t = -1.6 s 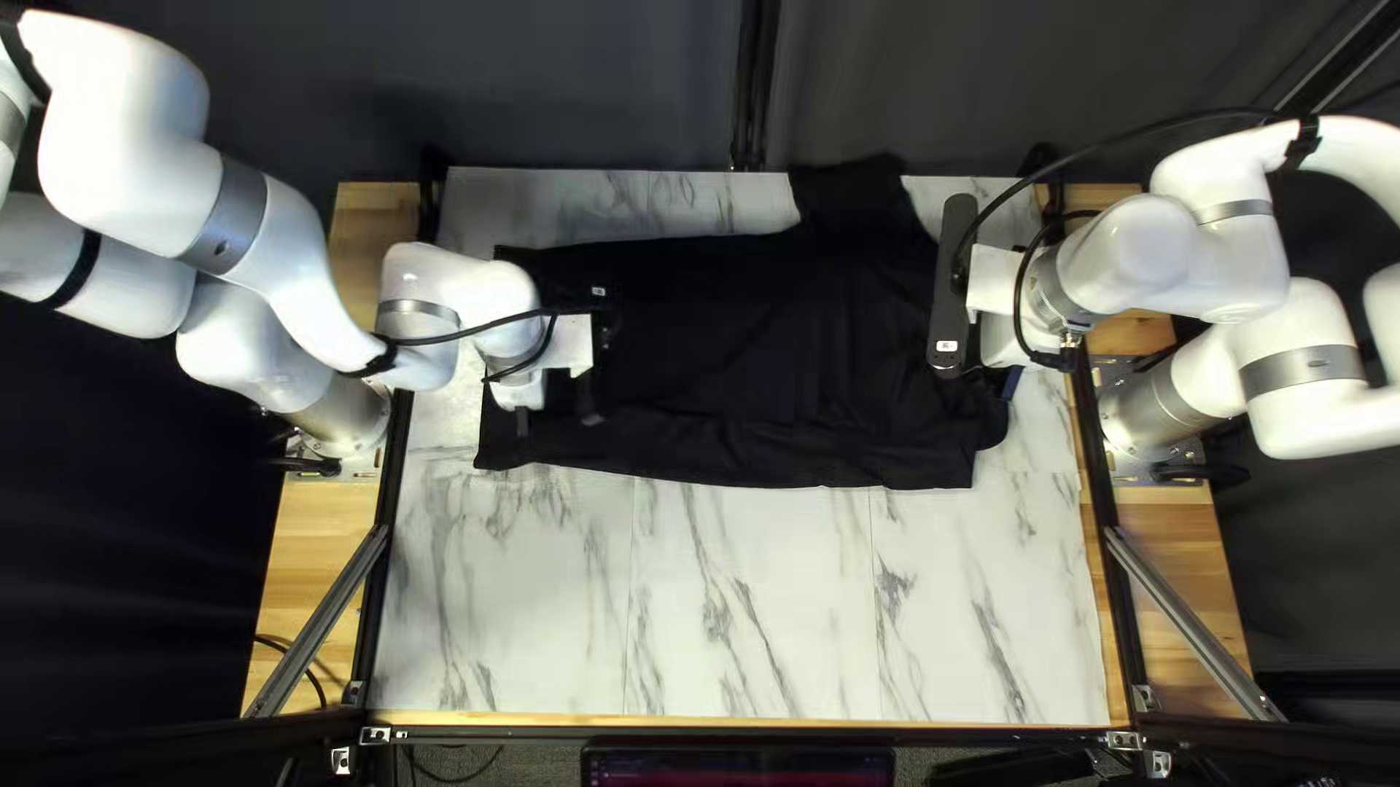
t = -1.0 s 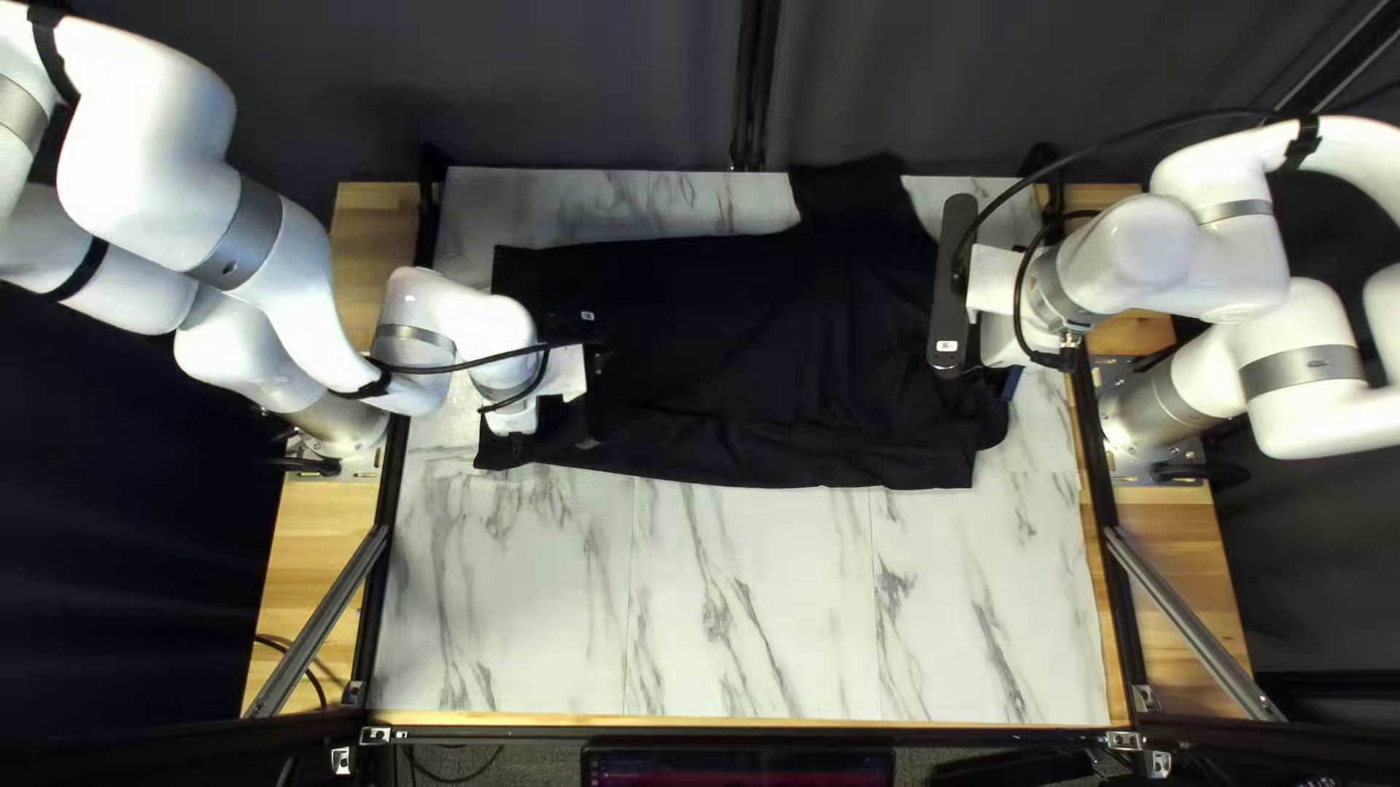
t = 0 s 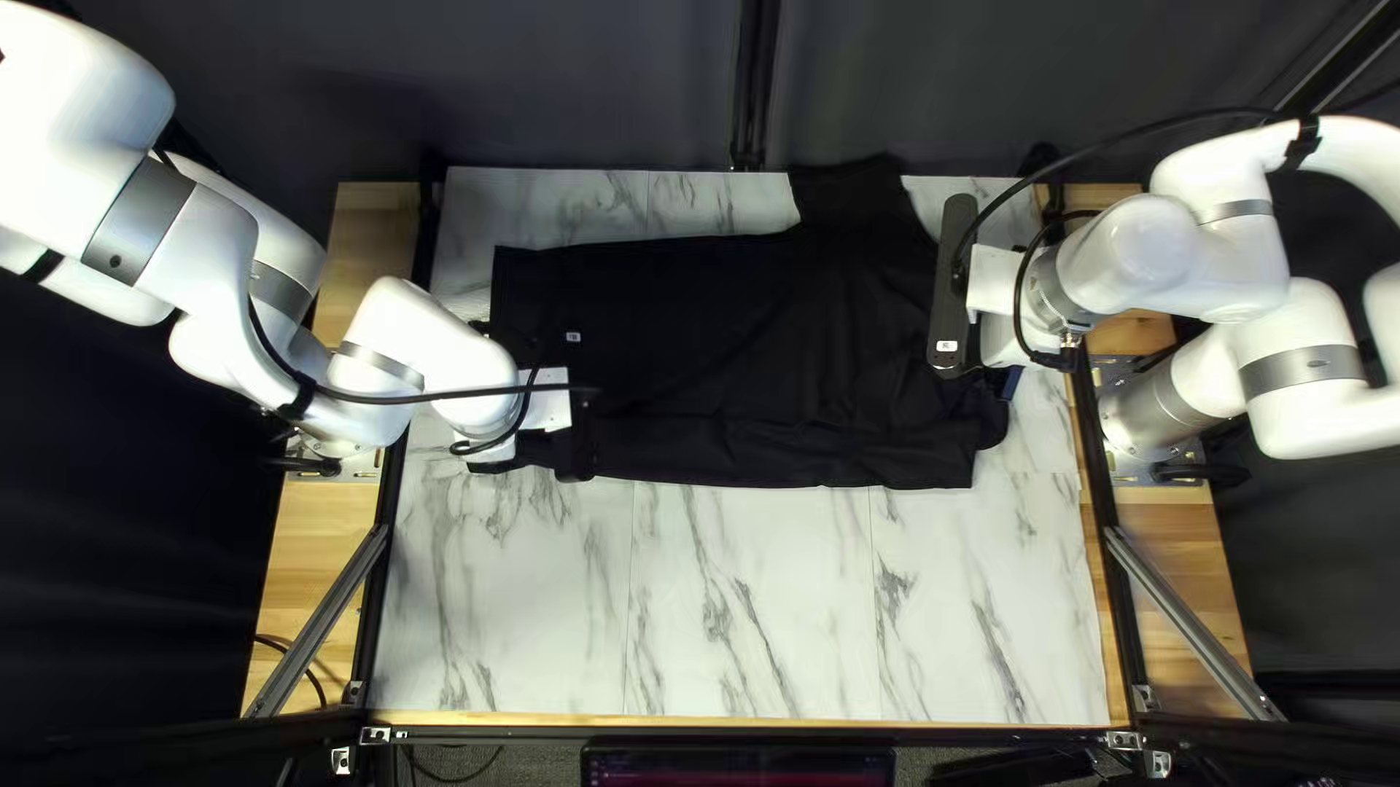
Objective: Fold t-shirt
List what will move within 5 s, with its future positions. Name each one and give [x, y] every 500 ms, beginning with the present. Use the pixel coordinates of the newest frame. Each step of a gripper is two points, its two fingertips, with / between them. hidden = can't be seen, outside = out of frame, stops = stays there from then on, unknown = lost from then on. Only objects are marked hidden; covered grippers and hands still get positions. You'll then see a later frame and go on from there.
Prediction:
left gripper: [505, 457]/[505, 448] [510, 478]/[510, 469] [514, 487]/[514, 478] [514, 458]/[514, 449] [514, 428]/[514, 420] [567, 442]/[567, 433] [590, 442]/[590, 433] [608, 441]/[608, 432] [614, 440]/[614, 431] [615, 450]/[615, 420] [613, 464]/[613, 407]

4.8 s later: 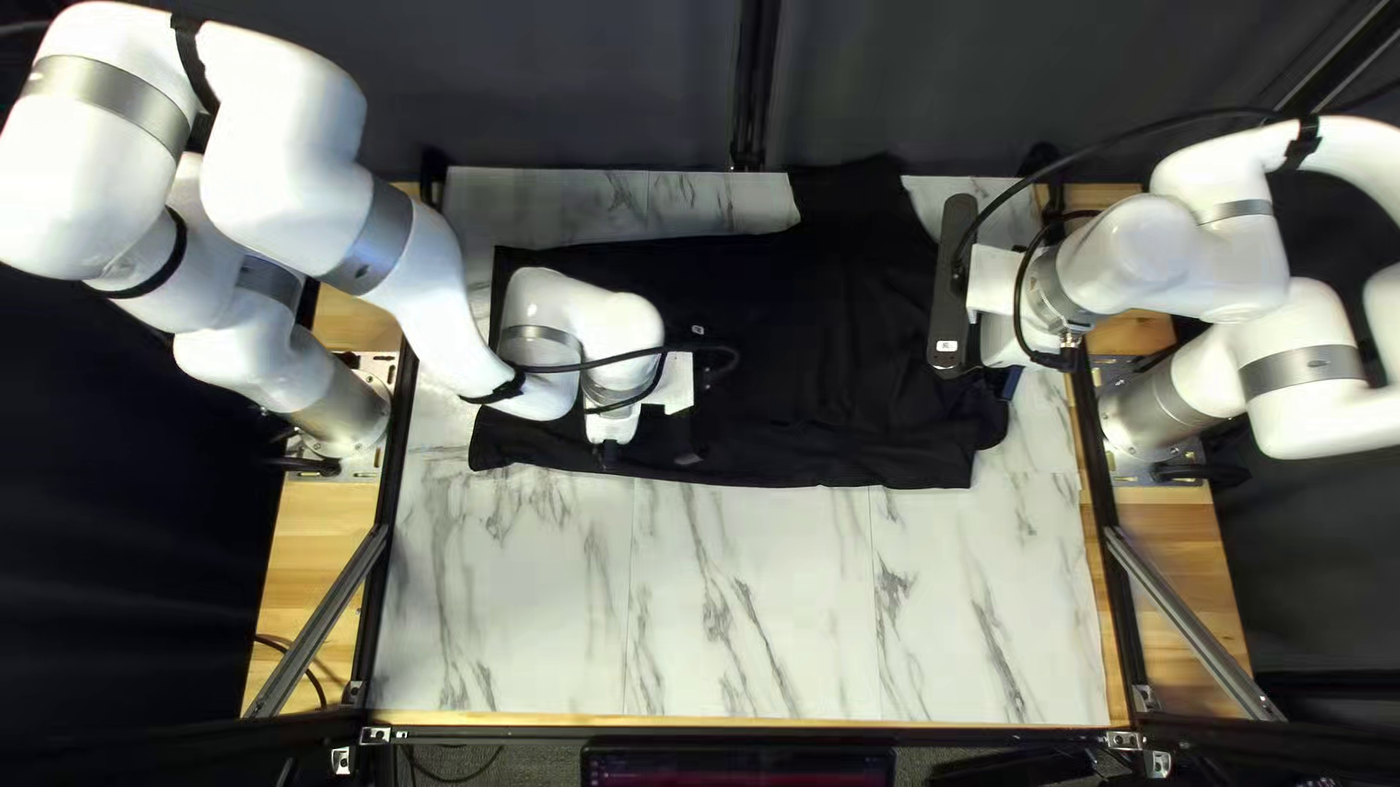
left gripper: [612, 463]/[612, 407] [614, 465]/[614, 407] [615, 466]/[615, 408] [617, 468]/[617, 409] [617, 448]/[617, 431] [618, 445]/[618, 437] [619, 438]/[619, 429] [623, 435]/[623, 423] [628, 444]/[628, 410] [599, 430]/[600, 365] [506, 384]/[512, 309]

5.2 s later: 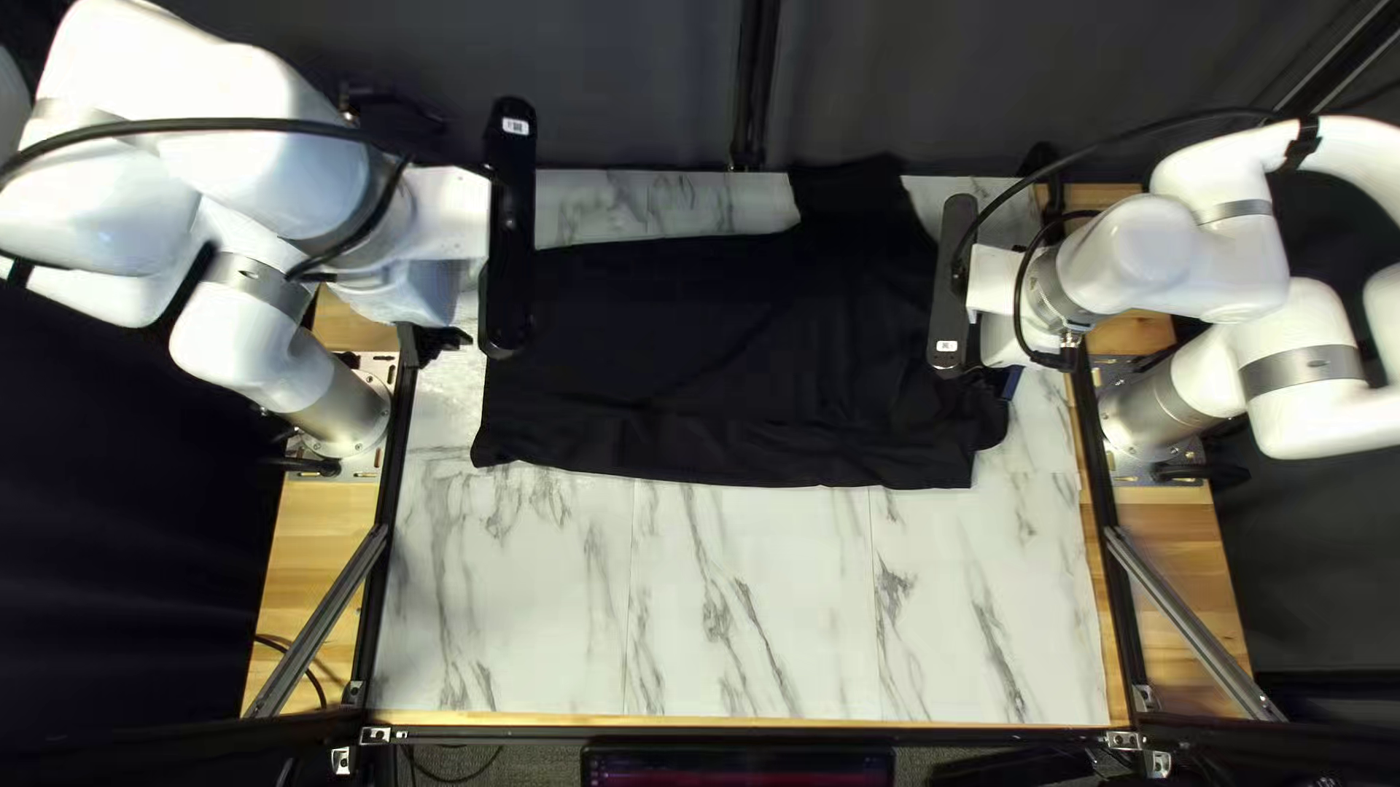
left gripper: [446, 365]/[455, 284] [446, 365]/[455, 284] [954, 411]/[949, 350] [916, 438]/[901, 383] [921, 437]/[906, 383] [914, 451]/[903, 405] [906, 443]/[902, 431] [918, 430]/[915, 418] [927, 426]/[921, 398] [935, 421]/[926, 379] [950, 430]/[944, 400]

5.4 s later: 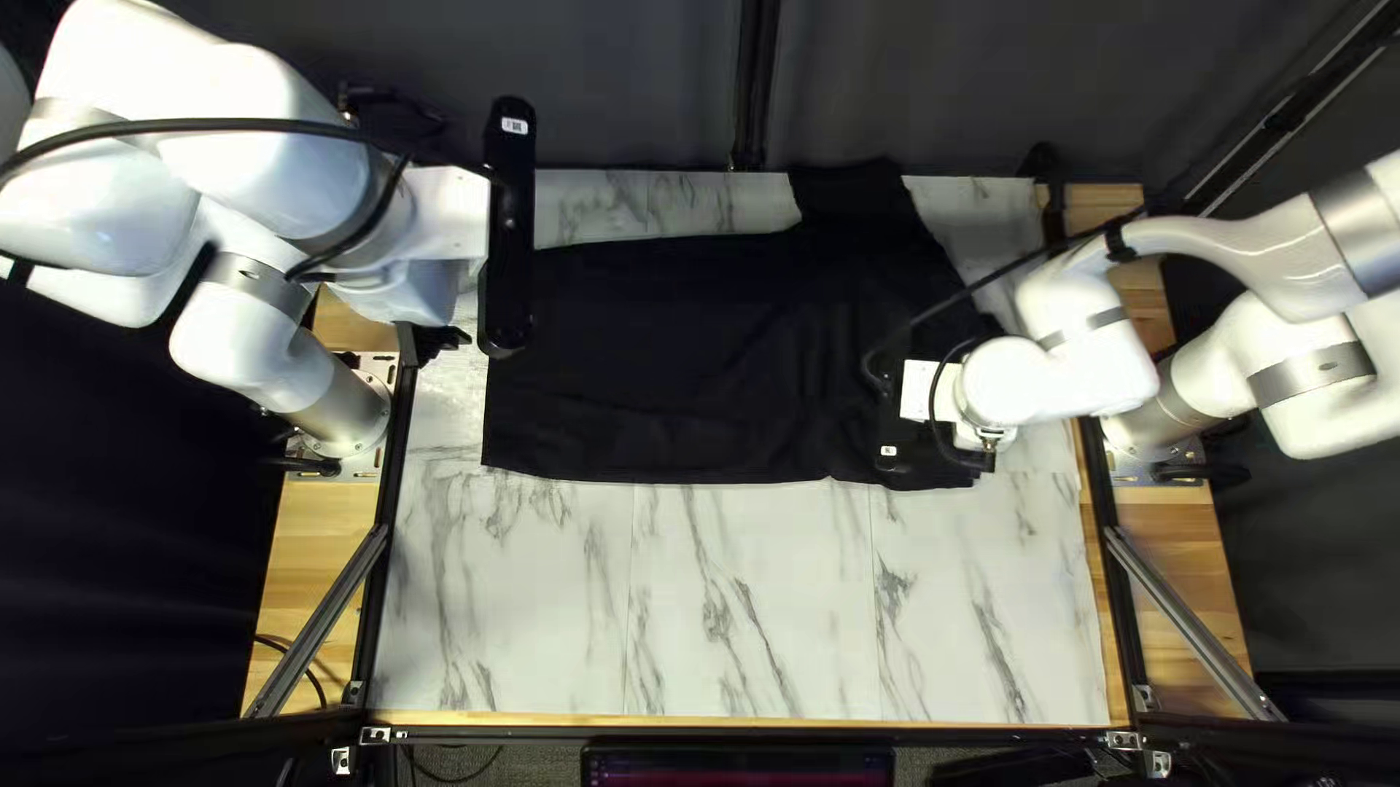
left gripper: [965, 444]/[965, 435] [965, 449]/[965, 440] [966, 496]/[966, 487] [961, 499]/[965, 456] [952, 505]/[959, 448] [943, 518]/[952, 461] [947, 518]/[956, 461] [952, 529]/[962, 472] [954, 538]/[966, 481] [946, 541]/[959, 484] [950, 516]/[956, 490]

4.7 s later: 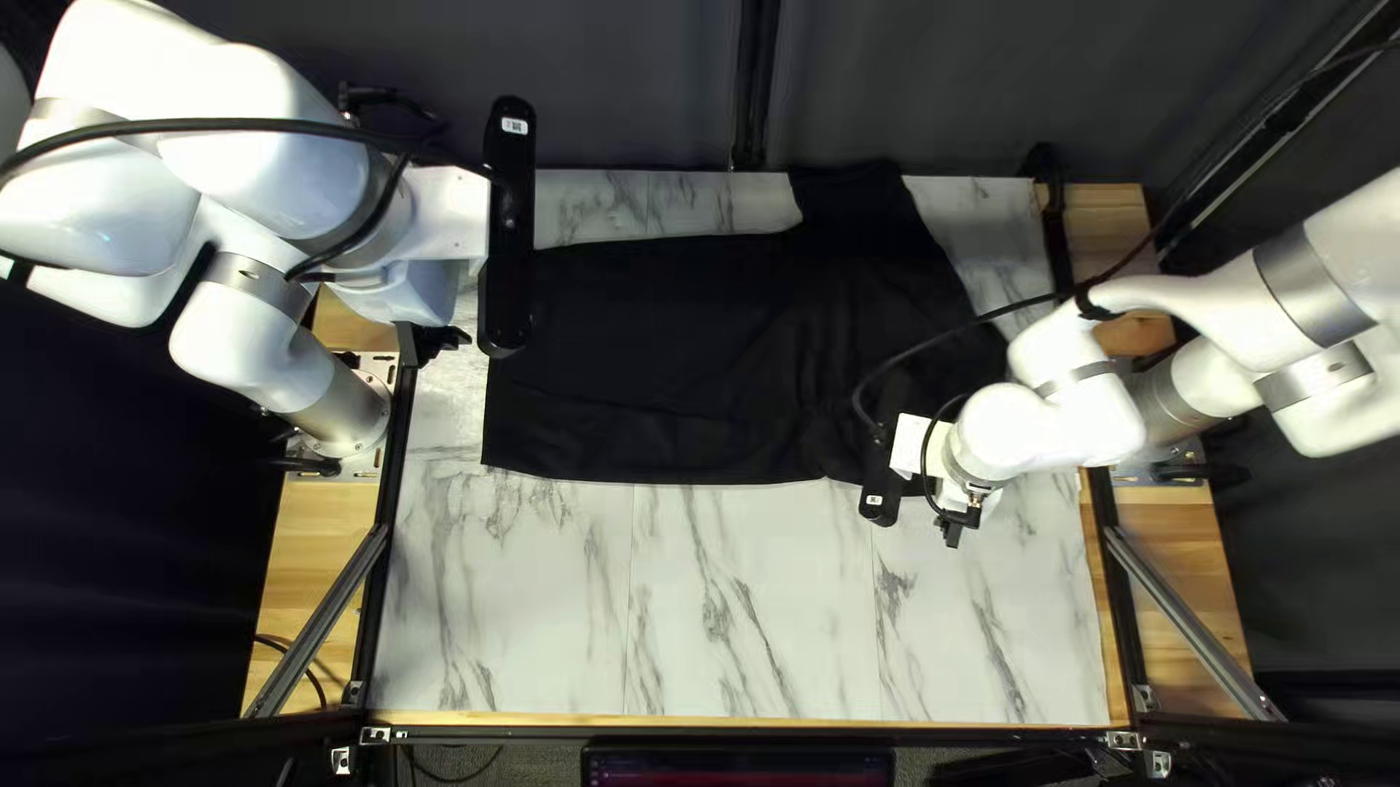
left gripper: [943, 542]/[956, 485] [954, 503]/[956, 492] [967, 503]/[969, 494] [1000, 509]/[1003, 500] [1013, 514]/[1015, 505] [991, 536]/[1003, 482] [948, 510]/[953, 458] [946, 500]/[950, 451] [927, 498]/[943, 453] [913, 484]/[930, 438] [877, 509]/[895, 463]

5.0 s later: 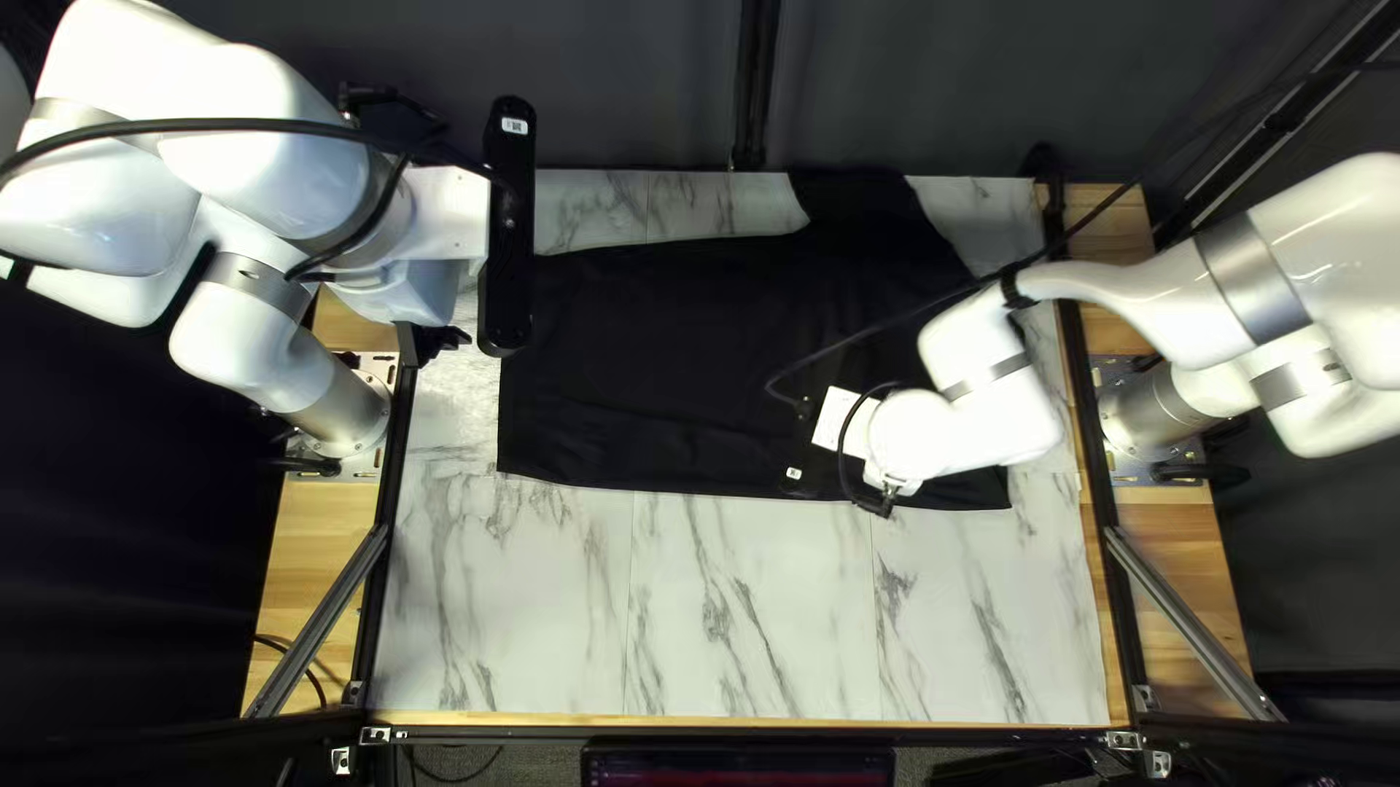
left gripper: [877, 509]/[895, 463] [890, 528]/[909, 489] [862, 527]/[868, 516] [967, 491]/[967, 482] [999, 457]/[978, 427] [1009, 452]/[975, 408] [1015, 446]/[978, 403] [1018, 444]/[982, 400] [1013, 461]/[986, 426] [996, 500]/[985, 484] [979, 502]/[972, 491]

